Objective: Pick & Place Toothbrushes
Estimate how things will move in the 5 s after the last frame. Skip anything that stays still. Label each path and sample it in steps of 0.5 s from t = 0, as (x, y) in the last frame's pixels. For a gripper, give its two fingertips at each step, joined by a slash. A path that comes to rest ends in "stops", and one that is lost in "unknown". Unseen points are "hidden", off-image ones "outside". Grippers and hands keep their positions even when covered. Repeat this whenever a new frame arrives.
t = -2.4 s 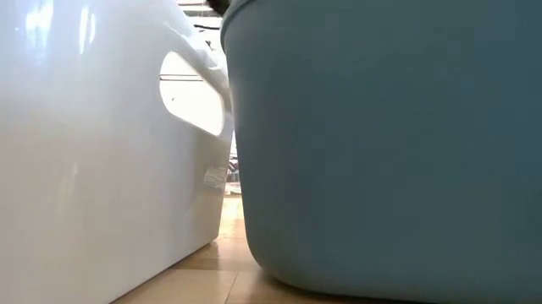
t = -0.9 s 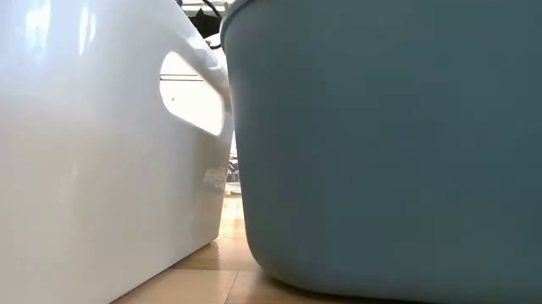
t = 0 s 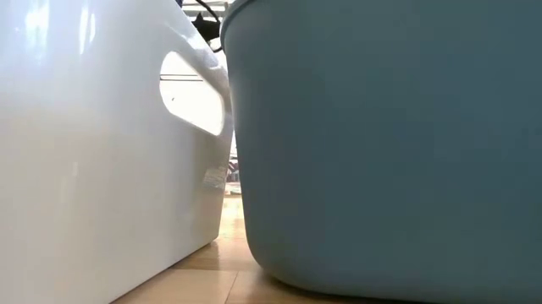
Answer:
black robot gripper: (254, 56)/(275, 47) (255, 56)/(276, 47) (255, 56)/(277, 47) (256, 56)/(277, 47) (256, 56)/(277, 47) (256, 56)/(277, 47) (256, 54)/(277, 45) (256, 52)/(277, 44) (256, 52)/(277, 44) (227, 70)/(255, 62) (178, 99)/(218, 92)

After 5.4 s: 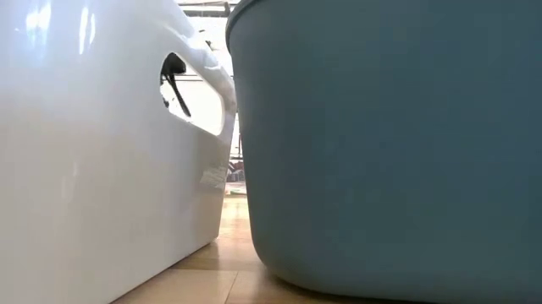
black robot gripper: (140, 122)/(189, 116) (146, 171)/(183, 171) (148, 179)/(182, 179) (148, 181)/(182, 181) (148, 184)/(182, 184) (148, 180)/(182, 180) (147, 180)/(181, 180) (143, 174)/(177, 174) (144, 179)/(173, 179) (149, 192)/(166, 192) (152, 193)/(161, 193)

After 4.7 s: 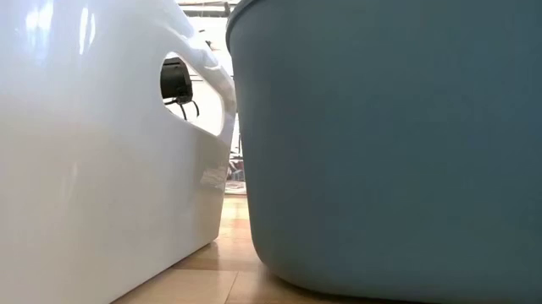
packaged toothbrush: hidden hidden hidden hidden (194, 24) (223, 3) (229, 6) (228, 6) hidden hidden hidden
black robot gripper: (151, 194)/(163, 194) (153, 193)/(160, 193) (144, 160)/(151, 160) (170, 98)/(177, 95) outside outside outside outside outside outside outside

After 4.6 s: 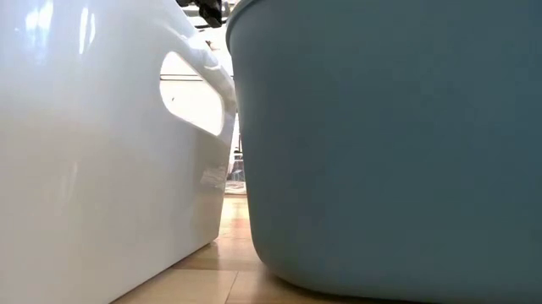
black robot gripper: outside outside outside outside outside outside (258, 41)/(279, 32) (259, 45)/(280, 36) (261, 49)/(282, 41) stops

